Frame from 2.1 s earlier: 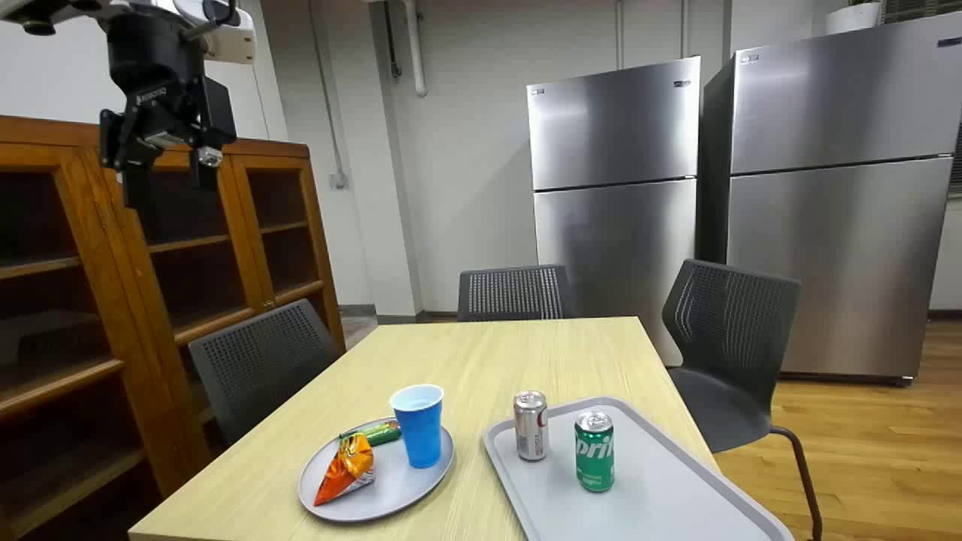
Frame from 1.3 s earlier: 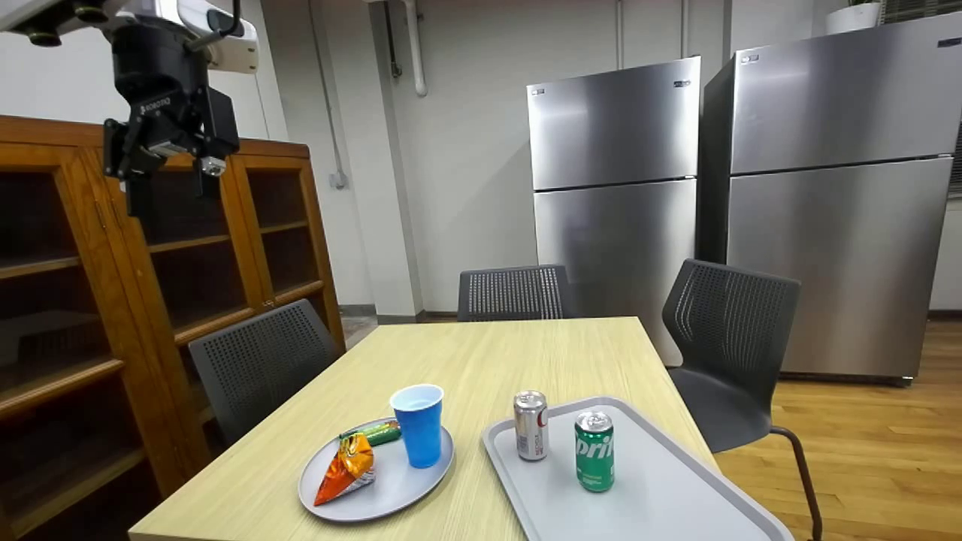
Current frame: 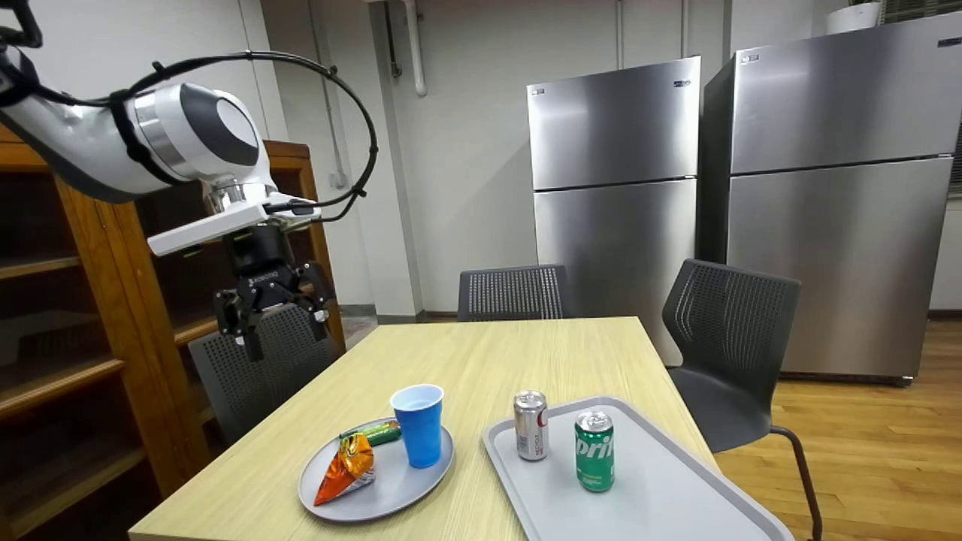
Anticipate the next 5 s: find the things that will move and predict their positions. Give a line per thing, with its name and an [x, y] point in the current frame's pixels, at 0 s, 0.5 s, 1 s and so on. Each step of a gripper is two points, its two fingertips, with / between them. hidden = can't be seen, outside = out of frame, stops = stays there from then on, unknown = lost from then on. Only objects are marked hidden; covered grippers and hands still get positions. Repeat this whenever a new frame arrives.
gripper: [323, 340]/[263, 359] [335, 354]/[276, 372] [335, 353]/[277, 371] [336, 363]/[279, 381] [347, 382]/[292, 401] [354, 408]/[301, 430] [357, 432]/[305, 453] [360, 438]/[307, 459] [349, 450]/[325, 460] [338, 455]/[338, 455] [338, 442]/[338, 442]

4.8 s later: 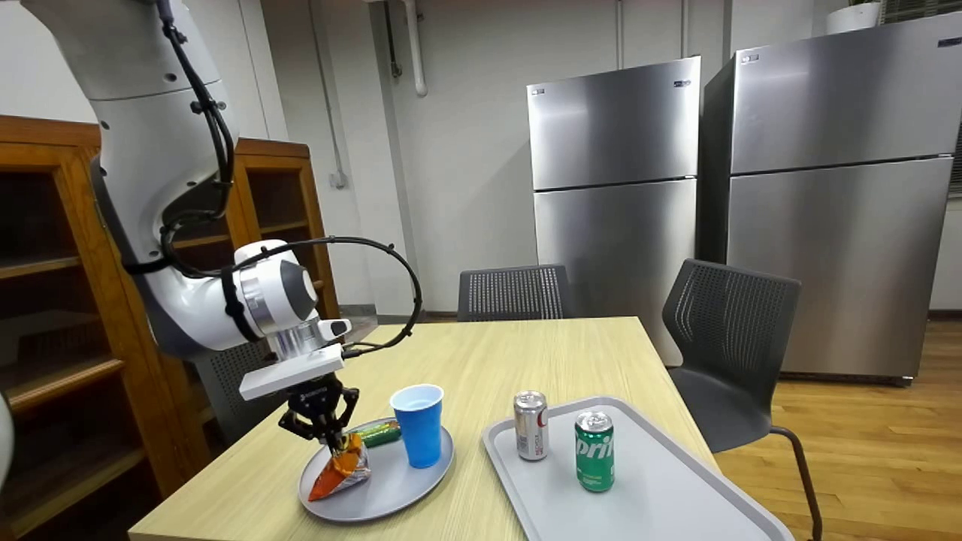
orange snack bag: [341, 467] [327, 442] [278, 438] [242, 443] [237, 455] [232, 468] stops
gripper: [339, 452]/[339, 452] [327, 425]/[326, 426] [273, 423]/[272, 423] [239, 428]/[238, 428] [231, 444]/[231, 445] [239, 447]/[223, 452] [257, 429]/[209, 443] [276, 413]/[222, 426] [275, 416]/[221, 429] [290, 418]/[239, 425] [321, 421]/[277, 417]

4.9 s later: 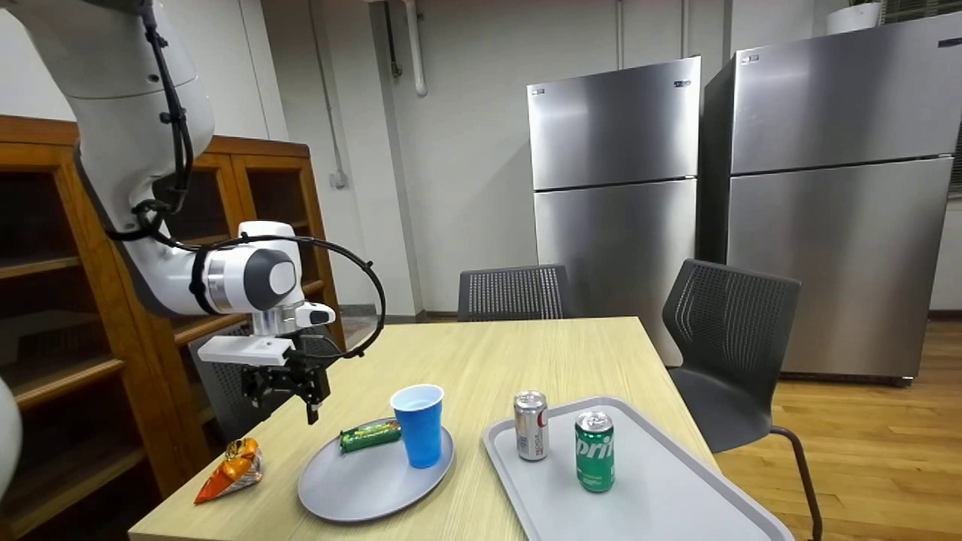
green snack bar: [371, 434] [371, 434] [371, 434] [371, 434] [371, 434] [371, 434] [371, 434] [371, 437] [371, 439] [363, 428] [338, 414]
gripper: [313, 420]/[268, 418] [338, 427]/[299, 418] [350, 428]/[319, 416] [359, 434]/[335, 419] [370, 442]/[351, 424] [375, 446]/[359, 428] [377, 448]/[361, 429] [375, 448]/[363, 434] [372, 446]/[366, 438] [367, 438]/[359, 431] [340, 421]/[331, 416]

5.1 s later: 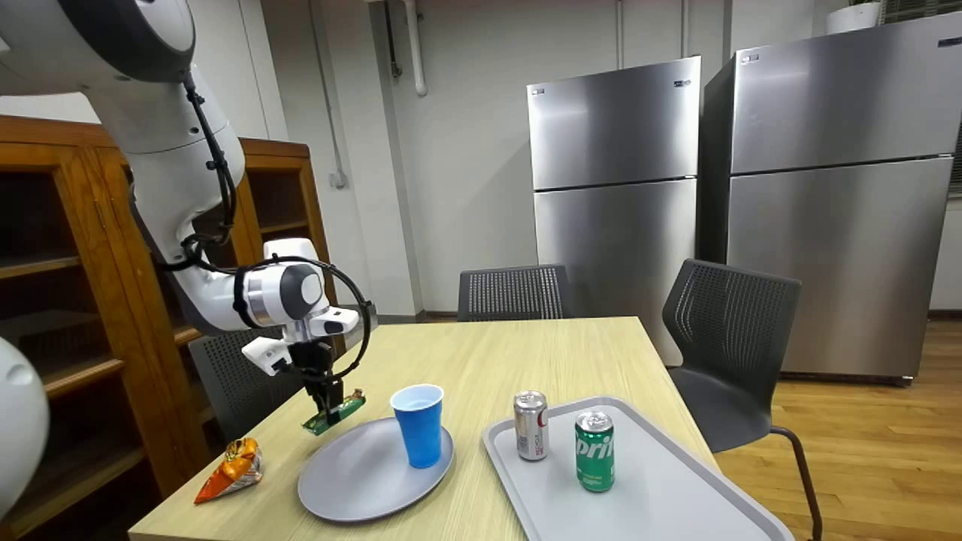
green snack bar: [334, 412] [315, 408] [315, 414] [315, 422] stops
gripper: [336, 420]/[327, 415] [317, 415]/[308, 410] [317, 423]/[307, 418] [319, 429]/[309, 425] [321, 431]/[308, 426] [324, 424]/[298, 416] [321, 405]/[292, 400] [331, 392]/[299, 391] [352, 385]/[315, 386] [380, 383]/[340, 384] [392, 384]/[351, 385]

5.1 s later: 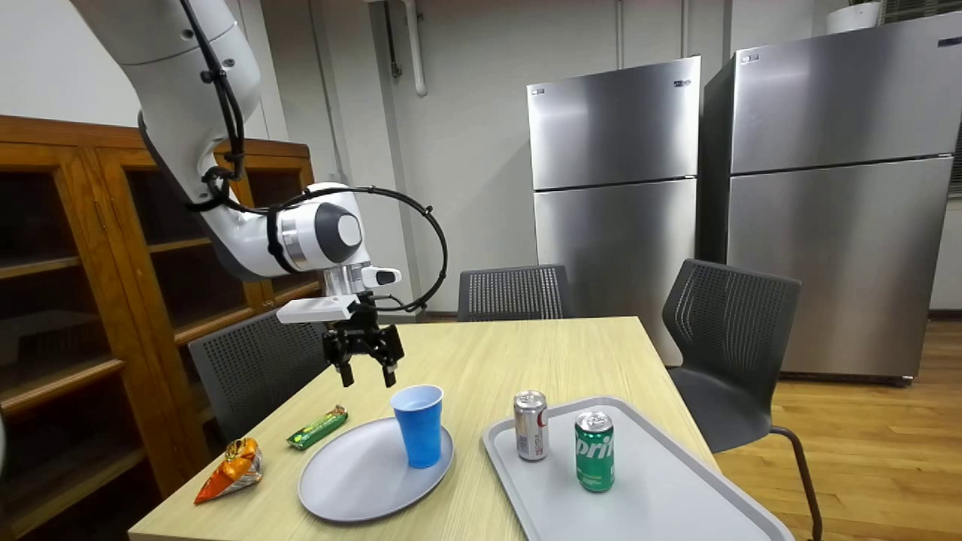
blue plastic cup: [419, 424] [419, 424] [419, 424] [419, 424] [419, 424] [419, 424] [419, 424] [419, 424] [419, 422] [419, 413] [421, 395]
gripper: [392, 384]/[351, 385] [392, 384]/[351, 385] [392, 384]/[352, 385] [415, 384]/[374, 385] [432, 387]/[389, 389] [423, 389]/[380, 391] [420, 395]/[375, 398] [414, 400]/[378, 402] [402, 404]/[393, 405] [401, 398]/[398, 398] [403, 377]/[401, 378]

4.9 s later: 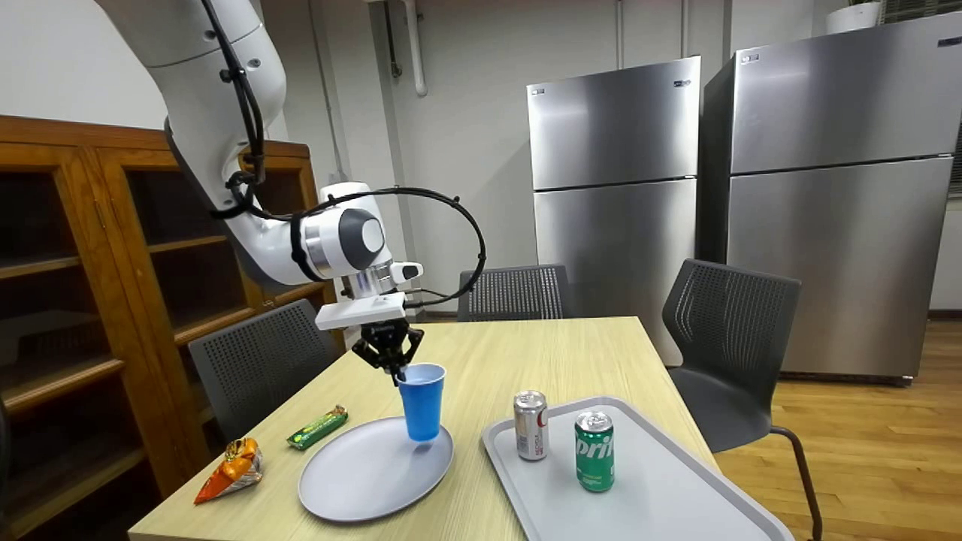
blue plastic cup: [421, 400] [421, 381] [420, 367] [418, 365] [419, 370] [419, 374] [419, 379] stops
gripper: [403, 383]/[400, 384] [403, 363]/[401, 363] [402, 351]/[399, 352] [401, 351]/[399, 351] [404, 357]/[402, 357] [404, 361]/[402, 362] [403, 364]/[401, 365] [409, 365]/[394, 370] [419, 355]/[381, 366] [424, 339]/[385, 351] [438, 332]/[399, 342]

